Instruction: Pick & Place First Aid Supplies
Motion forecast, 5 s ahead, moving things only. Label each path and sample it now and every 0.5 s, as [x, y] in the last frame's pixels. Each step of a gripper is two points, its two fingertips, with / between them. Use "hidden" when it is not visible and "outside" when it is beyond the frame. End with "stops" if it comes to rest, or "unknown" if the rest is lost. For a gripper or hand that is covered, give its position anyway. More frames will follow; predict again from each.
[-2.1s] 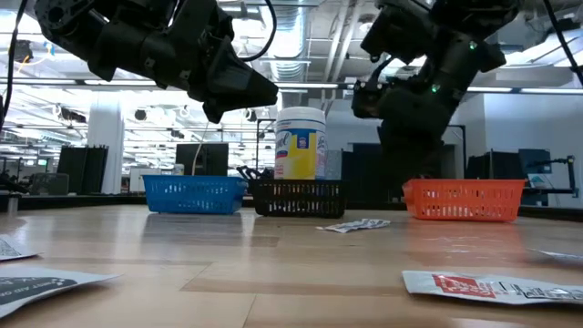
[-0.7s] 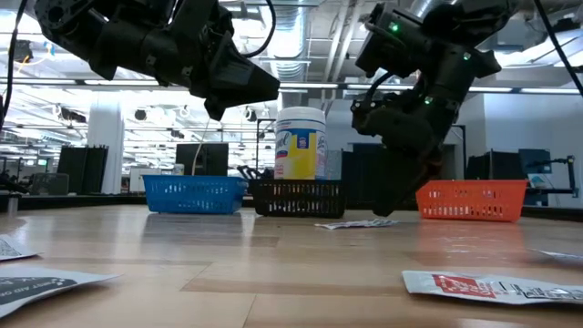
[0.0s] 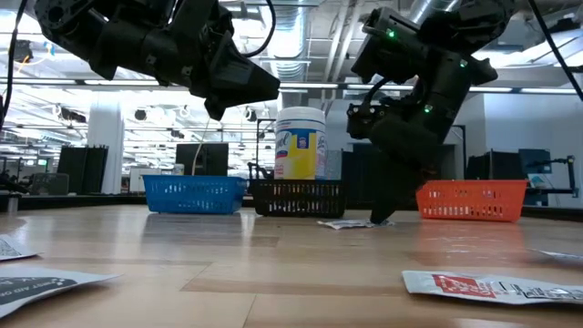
striped wrapped bandage: [355, 223] [348, 194] [324, 161] [300, 145] [290, 132] [286, 129] [285, 129] [285, 130] [285, 130] [286, 130] [291, 106]
robot's left gripper: [279, 94]/[280, 87] [280, 92]/[281, 84] [290, 98]/[291, 92] [307, 129]/[309, 124] [307, 129]/[309, 126] stops
robot's right gripper: [376, 226]/[377, 225] [354, 171]/[354, 171] [333, 136]/[333, 136] [317, 121]/[317, 121] [310, 112]/[310, 112] [306, 106]/[306, 106] [309, 109]/[310, 106] [294, 108]/[297, 107] [292, 107]/[293, 107] [298, 113]/[298, 113] [312, 93]/[313, 92]

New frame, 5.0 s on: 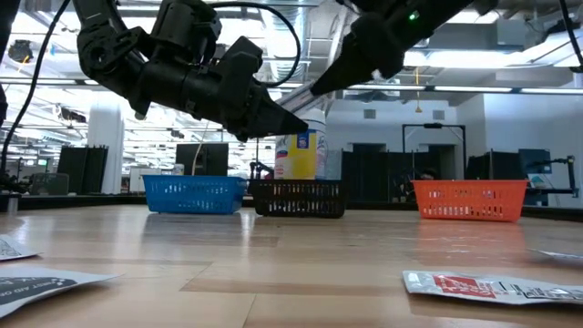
striped wrapped bandage: [291, 106] [290, 107] [237, 120] hidden hidden hidden hidden hidden hidden hidden hidden
small white packet: hidden hidden hidden hidden hidden hidden hidden hidden hidden [38, 216] [124, 182]
robot's left gripper: [307, 129]/[307, 129] [307, 129]/[307, 129] [240, 140]/[240, 140] [197, 166]/[201, 169] [253, 133]/[258, 130] [268, 107]/[269, 98] [295, 76]/[297, 65] [152, 173]/[145, 166] outside outside [115, 191]/[115, 191]
robot's right gripper: [312, 93]/[313, 92] [338, 115]/[337, 113] [353, 128]/[351, 125] [347, 123]/[346, 120] [344, 121]/[343, 119] [342, 123]/[341, 121] [343, 142]/[342, 140] [363, 154]/[361, 151] stops

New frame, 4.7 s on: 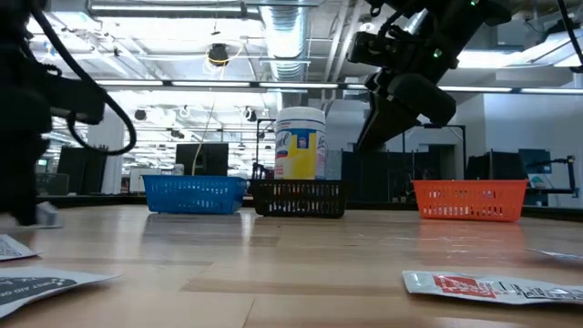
small white packet: [38, 216] [180, 159] hidden hidden hidden hidden hidden hidden hidden hidden hidden
robot's left gripper: [29, 227]/[29, 229] [172, 157]/[172, 157] [185, 176]/[191, 178] [258, 137]/[265, 136] [276, 123]/[282, 120] [277, 123]/[282, 120] [277, 123]/[282, 120] [276, 123]/[282, 120] [276, 124]/[281, 121] [275, 125]/[281, 122] [283, 118]/[288, 114]
robot's right gripper: [360, 151]/[359, 148] [358, 150]/[357, 147] [354, 147]/[354, 145] [354, 147]/[353, 145] [424, 109]/[416, 108] [555, 71]/[539, 76] outside outside outside [570, 167]/[570, 167] [339, 93]/[339, 93]

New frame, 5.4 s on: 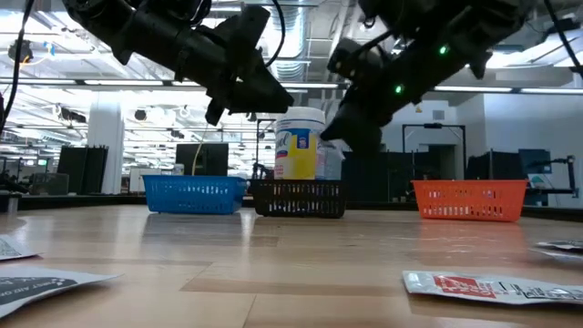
striped wrapped bandage: [331, 148] [311, 130] [314, 136] [314, 136] [308, 135] [304, 135] [304, 138] [305, 140] [308, 136] [311, 133] [312, 131]
robot's left gripper: [288, 109]/[293, 103] [292, 126]/[298, 121] [296, 124]/[302, 119] [293, 127]/[301, 122] [293, 126]/[304, 119] [292, 127]/[302, 121] [299, 128]/[299, 128] [298, 130]/[298, 130] [300, 126]/[300, 127] stops
robot's right gripper: [324, 136]/[324, 136] [309, 121]/[309, 121] [315, 131]/[315, 131] [314, 130]/[314, 130] [311, 126]/[311, 126] [306, 120]/[306, 120] [306, 120]/[306, 120] [312, 131]/[314, 124] [301, 137]/[302, 128] [305, 132]/[306, 130] [319, 133]/[320, 133]

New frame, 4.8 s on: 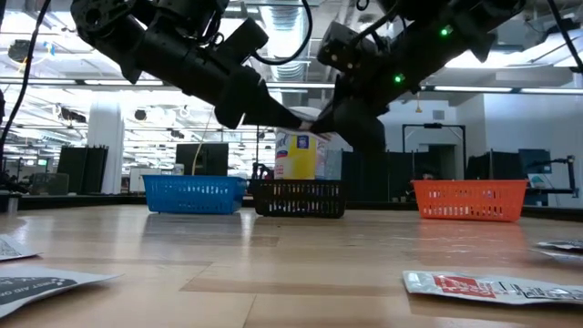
striped wrapped bandage: [312, 130] [312, 132] [312, 133] [314, 133] [313, 132] [286, 138] [246, 148] hidden hidden hidden hidden
robot's left gripper: [300, 124]/[300, 124] [299, 125]/[300, 125] [299, 125]/[299, 126] [300, 125]/[300, 125] [299, 125]/[300, 125] [287, 130]/[287, 130] [228, 128]/[229, 128] [183, 150]/[184, 152] [224, 122]/[229, 124] [235, 120]/[239, 120] [236, 120]/[240, 120]
robot's right gripper: [313, 130]/[313, 130] [319, 134]/[319, 133] [314, 132]/[314, 127] [301, 135]/[302, 134] [302, 136]/[303, 133] [318, 158]/[320, 154] [321, 162]/[322, 158] [322, 163]/[323, 159] [320, 158]/[320, 153] [376, 86]/[374, 85] [553, 115]/[541, 119]

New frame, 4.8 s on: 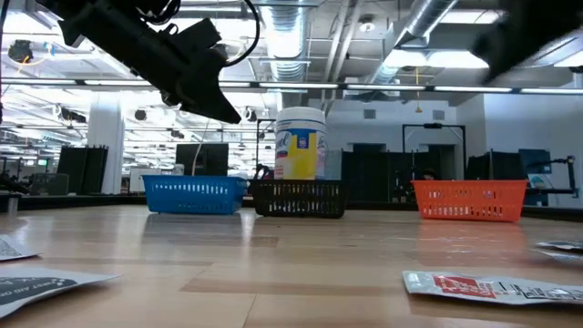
black and white sachet: [572, 246] [573, 245] [574, 244] [573, 242] [553, 237] [506, 236] [506, 236] [506, 237] [503, 236] [498, 236] [496, 235]
robot's left gripper: [236, 120]/[240, 120] [236, 120]/[240, 120] [237, 121]/[241, 121] [237, 122]/[241, 121] [238, 121]/[241, 121] [245, 118]/[249, 115] stops
robot's right gripper: [488, 78]/[483, 81] [581, 152]/[553, 155] outside/[569, 238] outside/[573, 267] [573, 252]/[540, 249] [479, 214]/[466, 212] [509, 219]/[495, 220] [528, 235]/[517, 236] [498, 249]/[497, 249] [478, 216]/[477, 216] [466, 208]/[451, 207]

